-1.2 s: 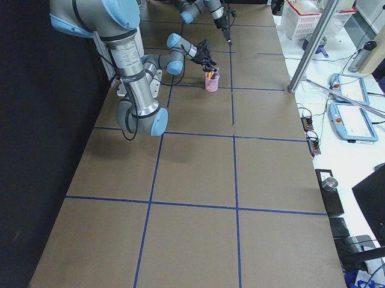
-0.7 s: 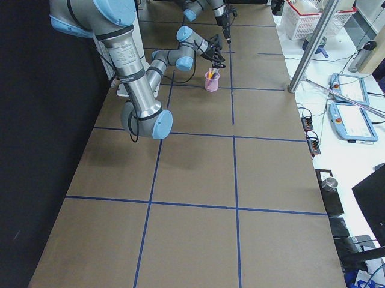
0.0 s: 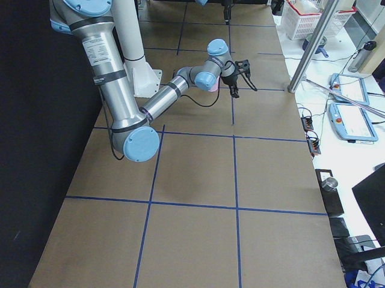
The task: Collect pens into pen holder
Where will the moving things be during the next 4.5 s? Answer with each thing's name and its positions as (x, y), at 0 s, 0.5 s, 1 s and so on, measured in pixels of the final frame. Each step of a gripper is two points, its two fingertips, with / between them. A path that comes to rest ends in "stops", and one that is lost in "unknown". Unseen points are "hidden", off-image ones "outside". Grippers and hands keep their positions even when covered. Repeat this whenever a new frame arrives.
robot's left gripper: (229, 21)/(228, 26) (229, 4)/(226, 10) outside outside outside stops
robot's right gripper: (237, 91)/(238, 98) (234, 123)/(235, 130) (214, 162)/(215, 172) (208, 174)/(209, 192) (208, 173)/(210, 194) (206, 174)/(207, 195) (206, 173)/(207, 194) (207, 172)/(209, 193) stops

